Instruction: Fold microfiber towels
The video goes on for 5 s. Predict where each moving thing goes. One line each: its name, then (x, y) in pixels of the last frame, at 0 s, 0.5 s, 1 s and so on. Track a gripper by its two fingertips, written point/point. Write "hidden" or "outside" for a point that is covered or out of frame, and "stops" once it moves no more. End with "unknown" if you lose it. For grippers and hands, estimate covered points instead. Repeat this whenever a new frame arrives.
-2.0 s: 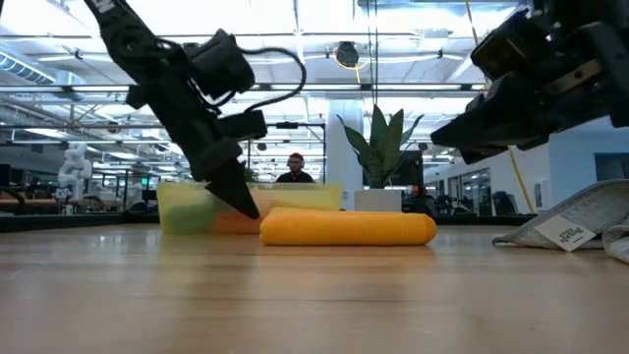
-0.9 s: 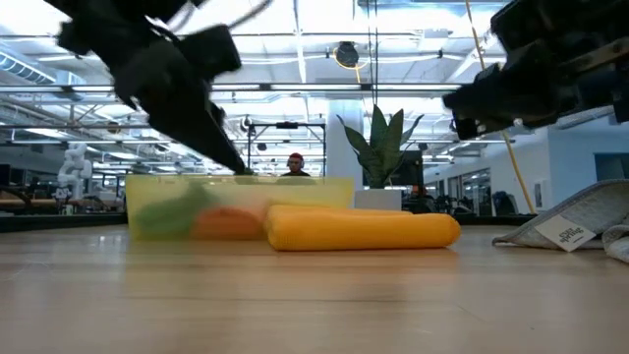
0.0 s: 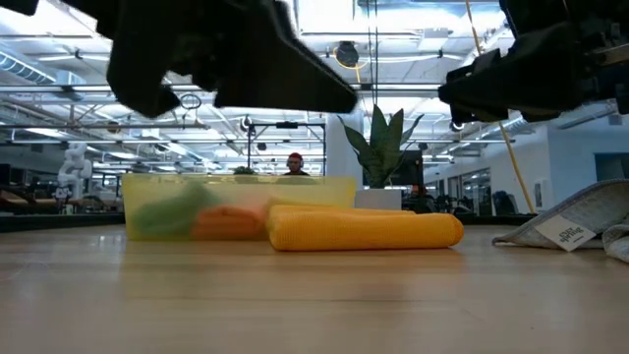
orange microfiber towel: (364, 229) (364, 229) (316, 230) (269, 230) (268, 229) (268, 229) (266, 228) (265, 227) (278, 230) (297, 231) (318, 224)
robot's left gripper: (349, 93)/(350, 99) (359, 196)/(363, 206) (289, 240)/(286, 250) (205, 205)/(195, 217) (302, 195)/(306, 200) (307, 232)/(311, 237) (303, 174)/(306, 176) (257, 208)/(238, 224) (264, 205)/(242, 242) (223, 247)/(213, 263) (254, 243)/(253, 247)
robot's right gripper: (455, 85)/(443, 90) (426, 149)/(423, 151) (418, 221)/(418, 221) (413, 250)/(413, 250) (398, 229)/(377, 210) (384, 250)/(349, 206) (380, 266)/(359, 243) (370, 255)/(368, 253) (368, 253)/(368, 252) (384, 217)/(381, 214) (417, 148)/(378, 130)

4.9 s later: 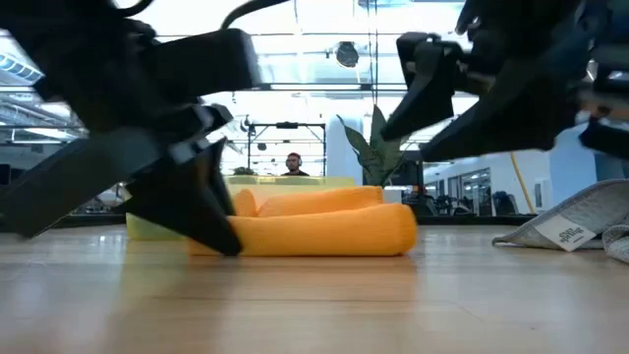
orange microfiber towel: (305, 225) (374, 217) (389, 222) (418, 214) (436, 188) (408, 159) (380, 130) (349, 123) (312, 149) (284, 162) (290, 178)
robot's left gripper: (238, 247)/(236, 252) (319, 219)/(322, 220) (345, 199)/(349, 199) (356, 193)/(344, 207) (390, 180)/(394, 227) (408, 196)/(435, 225) (406, 181)/(407, 183) (302, 69)/(302, 68) (282, 149)/(282, 150) (271, 142)/(272, 143) (279, 158)/(280, 159)
robot's right gripper: (420, 154)/(386, 137) (383, 217)/(353, 184) (386, 229)/(374, 215) (431, 231)/(430, 230) (463, 176)/(462, 175) (464, 176)/(462, 175) (469, 174)/(453, 167) (524, 85)/(486, 88) (528, 96)/(489, 98) (528, 96)/(489, 99) (530, 102)/(491, 104)

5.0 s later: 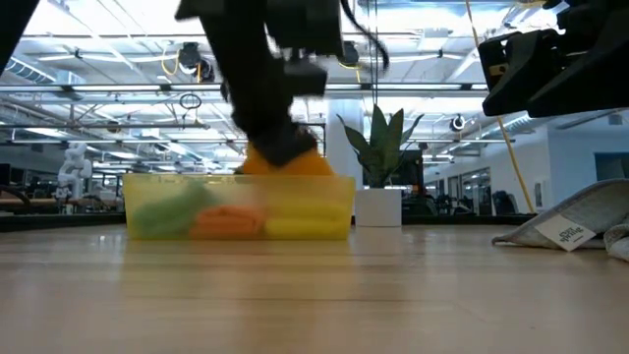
orange microfiber towel: (290, 178) (292, 193) (294, 190) (297, 187) (302, 185) (310, 185) (317, 188) stops
robot's left gripper: (279, 158)/(280, 159) (267, 166)/(269, 168) (271, 110)/(272, 110) (277, 161)/(277, 161) (301, 190)/(303, 192) (311, 197)/(316, 199) (292, 176)/(303, 171) (342, 173)/(345, 172) (339, 179)/(339, 179) (292, 182)/(293, 182) (282, 197)/(283, 198)
robot's right gripper: (530, 102)/(491, 104) (530, 102)/(491, 104) (536, 118)/(497, 119) (536, 112)/(498, 115) (534, 107)/(496, 110) stops

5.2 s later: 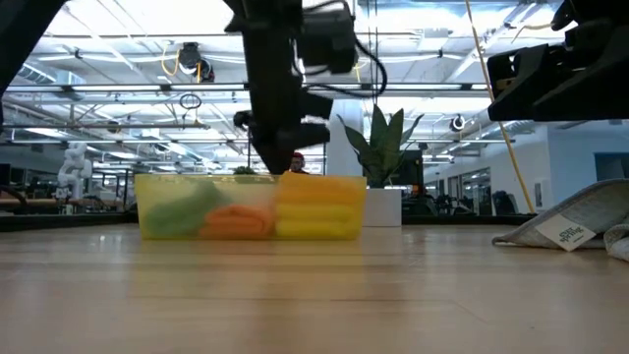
translucent yellow bin with folded towels: (250, 206) (250, 206) (250, 206) (250, 206) (257, 207) (270, 208) stops
gray waffle towel: (588, 222) (588, 222) (588, 222) (588, 222) (588, 222) (588, 222) (588, 224) (581, 225) (552, 198) (515, 191) (450, 195)
robot's left gripper: (280, 186)/(280, 186) (293, 200)/(294, 200) (283, 176)/(284, 176) (268, 165)/(268, 166) (252, 217)/(252, 218) (278, 204)/(279, 204) (308, 178)/(309, 179) (377, 162)/(378, 163) (429, 149)/(441, 166) (438, 144)/(442, 145) (324, 75)/(325, 75)
robot's right gripper: (534, 107)/(496, 110) (532, 103)/(494, 107) (530, 98)/(492, 101) (530, 97)/(492, 101) (524, 82)/(487, 87) (511, 91)/(478, 95) (549, 180)/(528, 180) (574, 240)/(561, 238) (475, 141)/(474, 142) (459, 122)/(457, 123) (552, 47)/(518, 73)

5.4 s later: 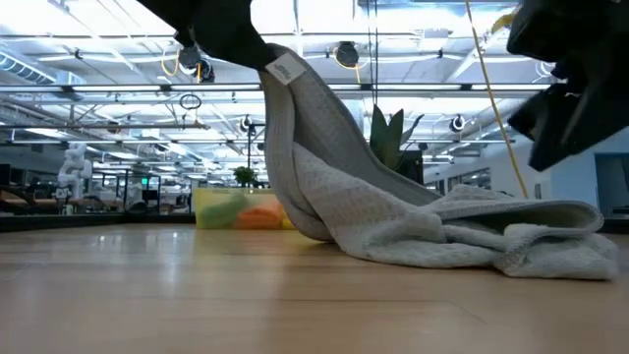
gray waffle towel: (398, 199) (396, 199) (394, 199) (393, 199) (394, 191) (391, 156) (373, 166) (355, 176) (340, 188) (335, 195) (336, 205)
robot's left gripper: (280, 68)/(280, 68) (283, 76)/(284, 77) (271, 62)/(271, 63) (272, 65)/(272, 65) (274, 69)/(275, 69) outside outside (211, 6)/(212, 6) (204, 104)/(204, 105) (196, 110)/(196, 111) (173, 133)/(173, 133)
robot's right gripper: (571, 144)/(543, 160) (496, 209)/(469, 203) (532, 193)/(532, 192) (447, 152)/(434, 150) (442, 207)/(439, 204) outside outside (490, 7)/(490, 7) (472, 120)/(472, 120) (474, 130)/(474, 130) (501, 134)/(501, 134)

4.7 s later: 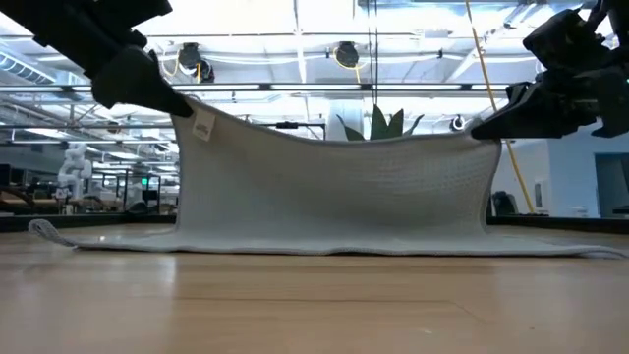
gray waffle towel: (334, 197) (335, 212) (333, 225) (332, 223) (331, 229) (329, 236) (329, 236) (329, 237) (329, 237) (329, 232) (329, 220)
robot's left gripper: (192, 113)/(192, 113) (158, 170)/(158, 170) (132, 186)/(132, 186) (121, 198)/(119, 199) (79, 218)/(63, 226) (147, 173)/(137, 179) (125, 191)/(116, 194) (126, 206)/(99, 219) (116, 216)/(102, 223) (107, 218)/(105, 219) (98, 202)/(96, 203)
robot's right gripper: (474, 130)/(474, 130) (515, 167)/(515, 167) (539, 163)/(539, 163) (562, 205)/(560, 205) (606, 198)/(562, 199) (515, 132)/(498, 141) (507, 163)/(499, 167) (627, 162)/(573, 168) (587, 247)/(556, 235) (570, 193)/(566, 192) (582, 160)/(581, 160)

